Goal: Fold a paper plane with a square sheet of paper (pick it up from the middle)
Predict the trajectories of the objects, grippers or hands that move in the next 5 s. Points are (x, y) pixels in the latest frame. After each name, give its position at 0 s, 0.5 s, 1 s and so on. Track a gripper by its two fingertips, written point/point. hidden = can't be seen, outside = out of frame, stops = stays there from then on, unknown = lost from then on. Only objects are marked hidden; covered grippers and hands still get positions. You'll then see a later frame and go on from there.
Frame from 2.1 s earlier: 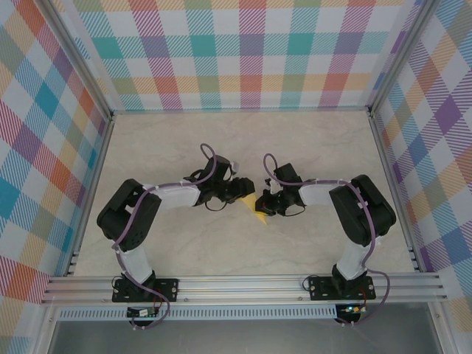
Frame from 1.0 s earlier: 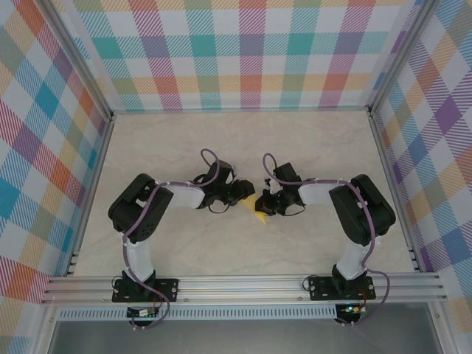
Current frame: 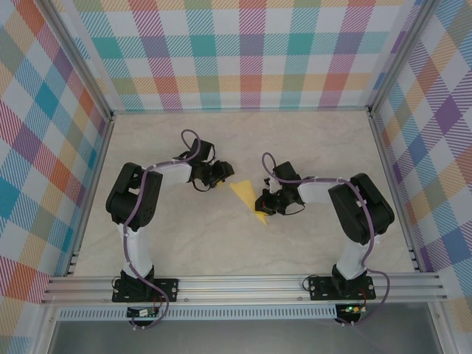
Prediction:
robot's left gripper: (224, 180)/(232, 174) (237, 175)/(242, 173) (243, 192)/(246, 190) (244, 192)/(246, 191) (244, 192)/(246, 191) (244, 192)/(245, 191) (244, 192)/(245, 191) (244, 192)/(246, 192) (244, 193)/(246, 192) (244, 193)/(246, 191) (236, 193)/(245, 188)
robot's right gripper: (255, 212)/(255, 212) (255, 212)/(255, 212) (256, 211)/(256, 211) (246, 203)/(246, 203) (245, 204)/(245, 205) (248, 209)/(249, 210) (257, 220)/(259, 221) (268, 225)/(272, 226) (261, 208)/(266, 211) stops

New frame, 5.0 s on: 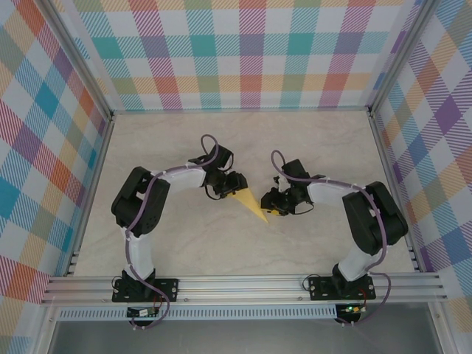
robot's left gripper: (235, 193)/(245, 188) (227, 198)/(251, 191) (231, 198)/(250, 193) (225, 203)/(242, 198) (222, 208)/(235, 204) stops
robot's right gripper: (261, 208)/(268, 211) (266, 198)/(272, 201) (262, 199)/(268, 202) (253, 197)/(259, 200) (251, 199)/(258, 202) (252, 197)/(260, 200) (248, 201)/(256, 203) (249, 199)/(258, 200) (246, 202)/(254, 203) (244, 206)/(252, 206) (243, 210)/(252, 209)

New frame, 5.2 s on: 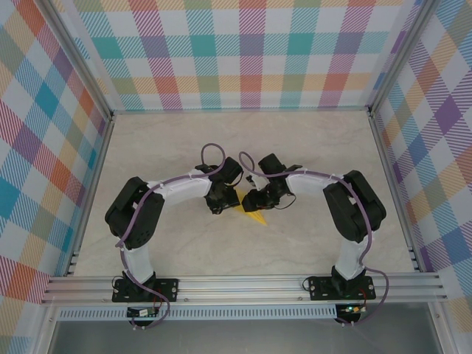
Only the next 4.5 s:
yellow folded paper plane: (245, 204) (244, 200) (251, 192) (261, 184) (261, 182) stops
robot's left gripper: (222, 209)/(233, 205) (221, 207)/(232, 203) (205, 199)/(217, 194) (202, 200)/(214, 195) (202, 200)/(213, 195) (202, 201)/(214, 196) (174, 192)/(195, 182) (129, 189)/(154, 180) (144, 182)/(169, 178) (146, 178)/(170, 174)
robot's right gripper: (244, 210)/(252, 209) (248, 211)/(250, 211) (259, 187)/(259, 187) (262, 192)/(265, 192) (257, 192)/(266, 192) (255, 190)/(268, 190) (275, 161)/(296, 162) (321, 176)/(343, 178) (310, 177)/(334, 177) (310, 171)/(334, 171)

